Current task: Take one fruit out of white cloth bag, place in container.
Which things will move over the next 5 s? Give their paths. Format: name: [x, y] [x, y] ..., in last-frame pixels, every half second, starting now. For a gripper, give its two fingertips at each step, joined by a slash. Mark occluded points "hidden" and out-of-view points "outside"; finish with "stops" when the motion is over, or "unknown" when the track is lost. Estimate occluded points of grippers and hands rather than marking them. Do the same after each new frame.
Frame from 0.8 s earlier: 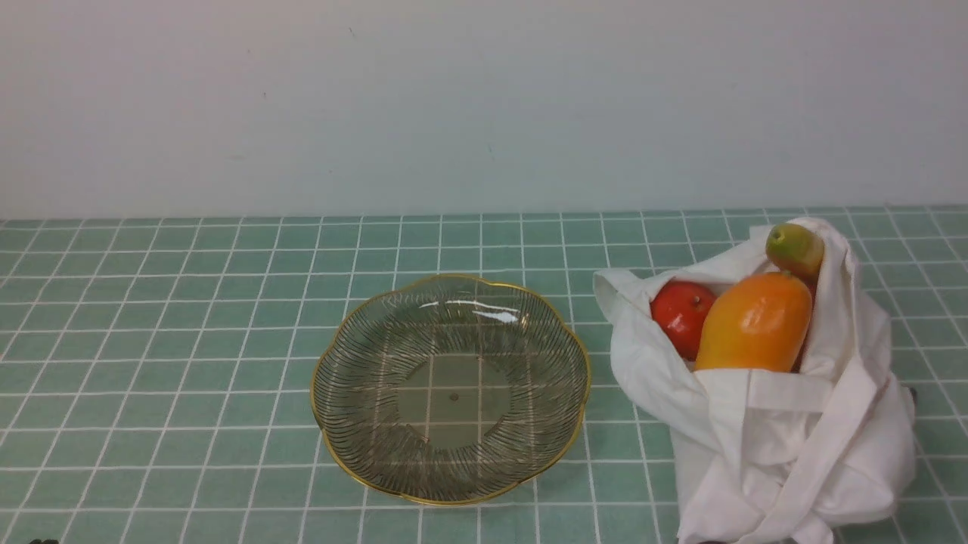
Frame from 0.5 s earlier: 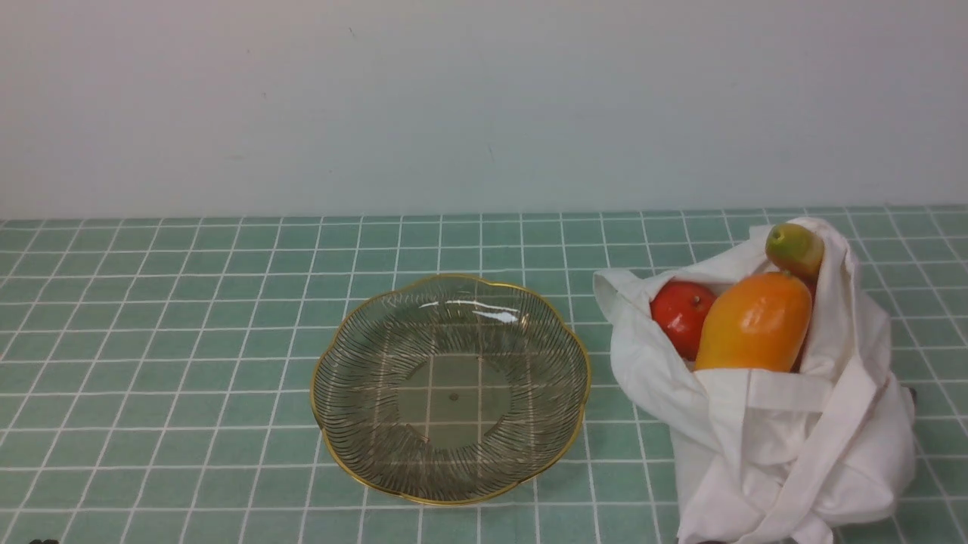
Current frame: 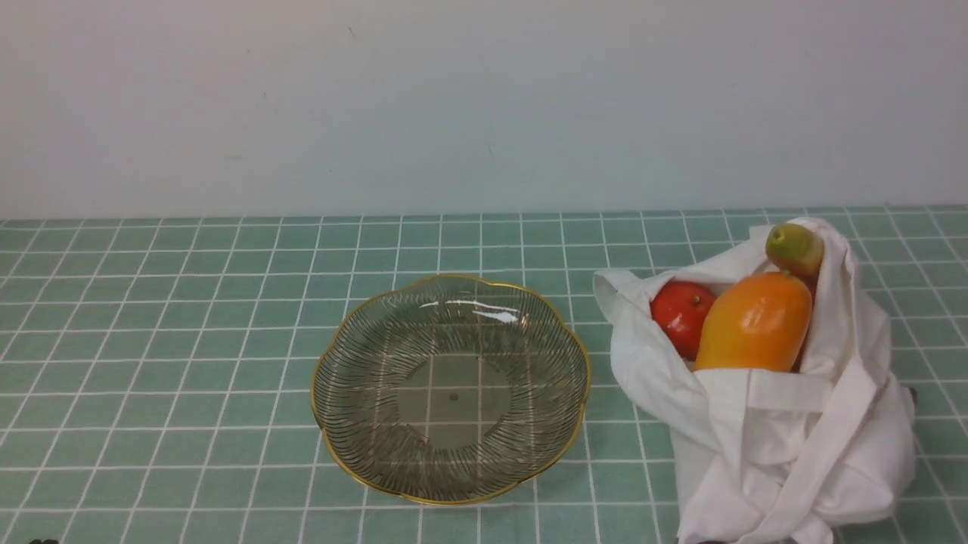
orange-yellow mango: [753, 331] [753, 331] [753, 331] [753, 331] [753, 331] [753, 331] [753, 331] [753, 336] [775, 261] [613, 202] [545, 266]
robot's right gripper: outside outside outside outside outside [800, 264]/[840, 262] [722, 299]/[796, 285] [734, 329]/[790, 316] [767, 259]/[828, 241] [654, 135]/[706, 114] [448, 288]/[501, 262]

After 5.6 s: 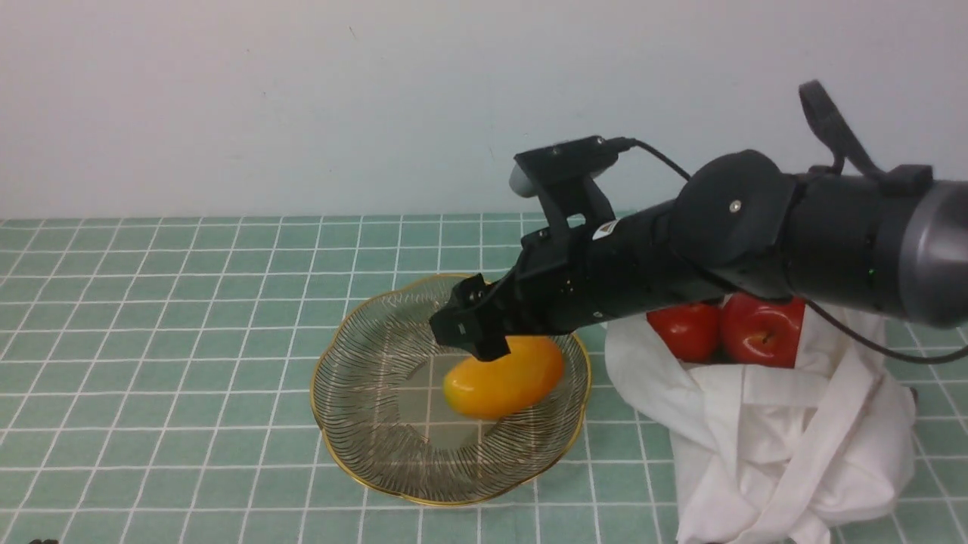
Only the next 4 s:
orange-yellow mango: [505, 376] [498, 400] [503, 416] [514, 416] stops
robot's right gripper: [439, 328]/[504, 298] [632, 66]/[642, 59] outside outside outside outside stops

